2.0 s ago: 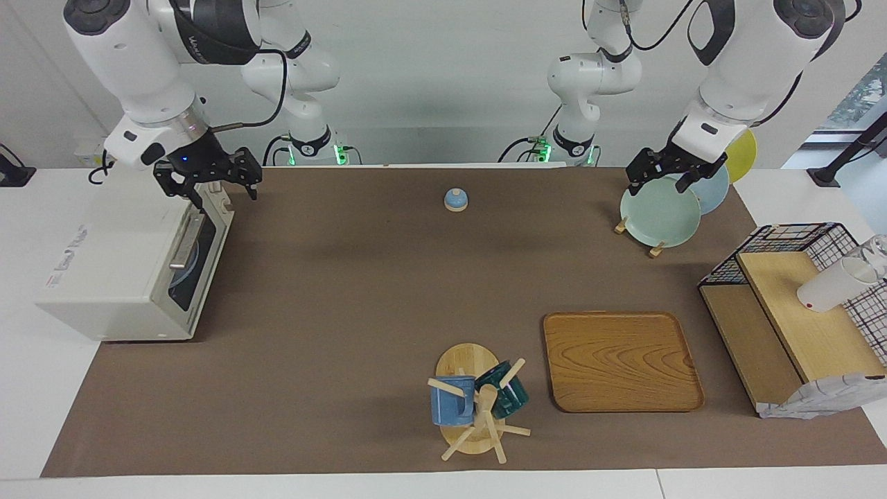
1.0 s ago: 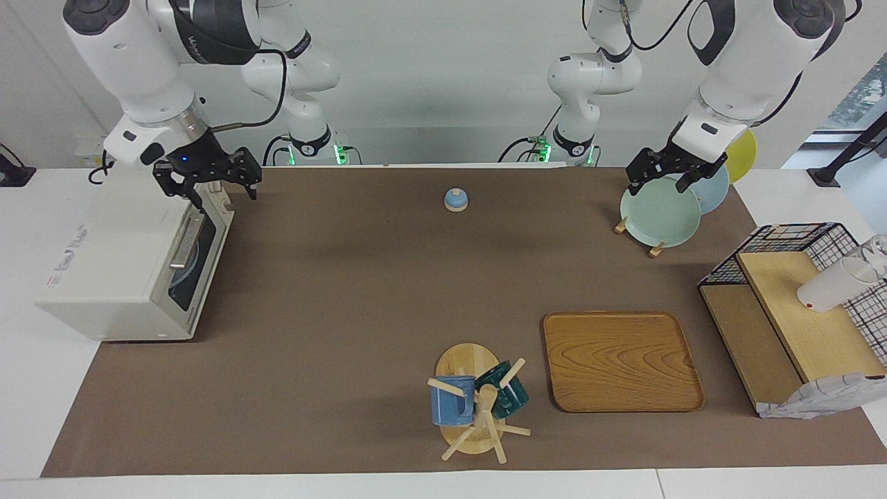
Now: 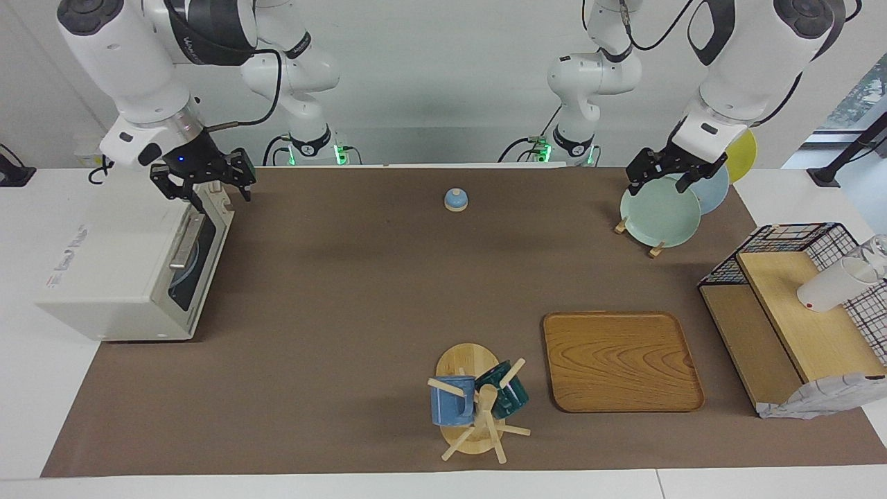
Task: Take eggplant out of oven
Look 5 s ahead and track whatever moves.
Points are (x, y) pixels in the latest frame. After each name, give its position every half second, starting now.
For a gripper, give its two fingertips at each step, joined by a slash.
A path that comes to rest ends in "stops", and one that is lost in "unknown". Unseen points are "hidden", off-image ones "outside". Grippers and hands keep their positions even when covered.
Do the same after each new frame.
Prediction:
oven door with glass window: (195, 265) (195, 265) (195, 265) (195, 265) (196, 265) (197, 267) (215, 270) (231, 275) (239, 279) stops
dark purple eggplant: hidden hidden hidden hidden hidden hidden (172, 261) (179, 260) (186, 259) stops
robot's right gripper: (201, 207)/(246, 198) (216, 218)/(220, 217) (197, 232)/(198, 232) (193, 235)/(193, 235) (188, 237)/(189, 237) (194, 238)/(194, 238) (236, 250)/(236, 250) (271, 275)/(271, 275) (278, 283)/(278, 283) (282, 290)/(282, 290) (296, 283)/(298, 283)

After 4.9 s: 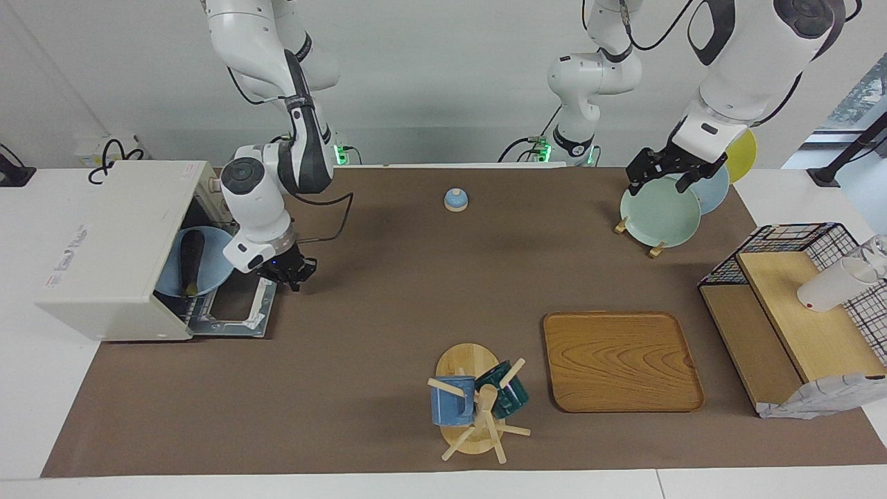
light blue plate: (194, 261) (195, 262) (195, 263) (195, 264) (207, 269) (279, 262) (374, 251) (442, 259) (462, 265) stops
dark purple eggplant: (191, 261) (191, 261) (190, 263) (188, 266) (200, 269) (268, 262) (359, 253) (427, 260) (450, 265) (462, 263) (466, 262)
robot's left gripper: (635, 191)/(679, 188) (635, 191)/(679, 188) (635, 191)/(679, 188) (635, 191)/(679, 188) (635, 191)/(679, 188) (636, 192)/(679, 188) (646, 195)/(689, 191) (649, 198)/(693, 193) (651, 199)/(695, 195) (649, 202)/(692, 197) (583, 231)/(624, 225)
robot's right gripper: (295, 289)/(296, 289) (253, 257)/(270, 257) (226, 259)/(244, 259) (226, 262)/(241, 262) (237, 259)/(238, 259) (314, 248)/(315, 248) (418, 240)/(419, 240) (484, 250)/(485, 250) (492, 254)/(501, 254) (403, 254)/(405, 254) (338, 274)/(338, 274)

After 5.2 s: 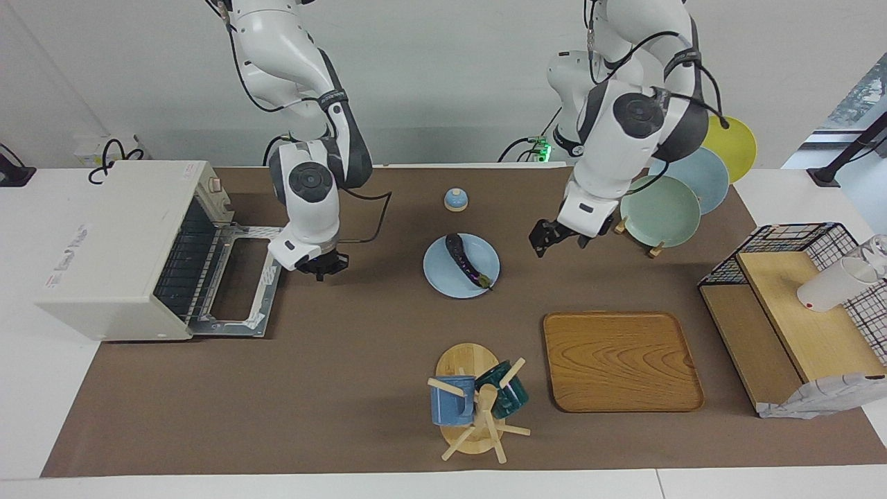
oven door with glass window: (241, 281) (241, 281) (241, 281) (240, 280) (228, 275) (211, 269) (197, 266) stops
dark purple eggplant: (466, 262) (466, 262) (466, 262) (466, 262) (466, 263) (469, 263) (478, 261) (560, 301) (608, 340) (619, 361) (610, 362)
robot's left gripper: (543, 254)/(581, 245) (484, 274)/(516, 260) (464, 285)/(491, 268) (452, 277)/(479, 259) (450, 274)/(477, 257) (459, 269)/(468, 263) (469, 266)/(478, 261) (550, 300)/(561, 298) (605, 341)/(617, 340) (612, 354)/(625, 355) (606, 348)/(639, 349)
robot's right gripper: (320, 279)/(320, 279) (292, 286)/(292, 286) (287, 286)/(287, 286) (281, 287)/(281, 287) (267, 273)/(268, 273) (219, 249)/(219, 249) (202, 240)/(203, 240) (214, 212)/(215, 212) (215, 208)/(244, 205) (210, 202)/(258, 196) (204, 202)/(252, 196)

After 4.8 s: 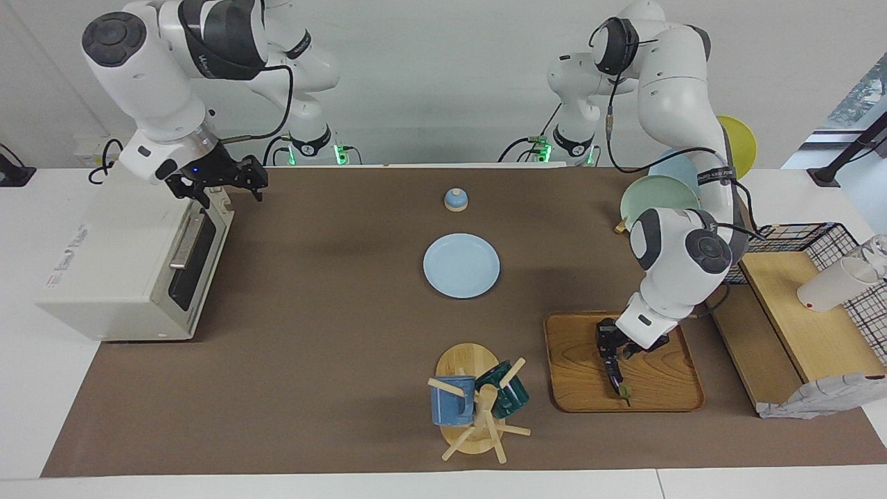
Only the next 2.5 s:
robot's left gripper: (606, 353)/(627, 354) (622, 307)/(666, 307) (652, 223)/(698, 221) (639, 184)/(683, 181) (638, 173)/(682, 171) (637, 173)/(682, 171)

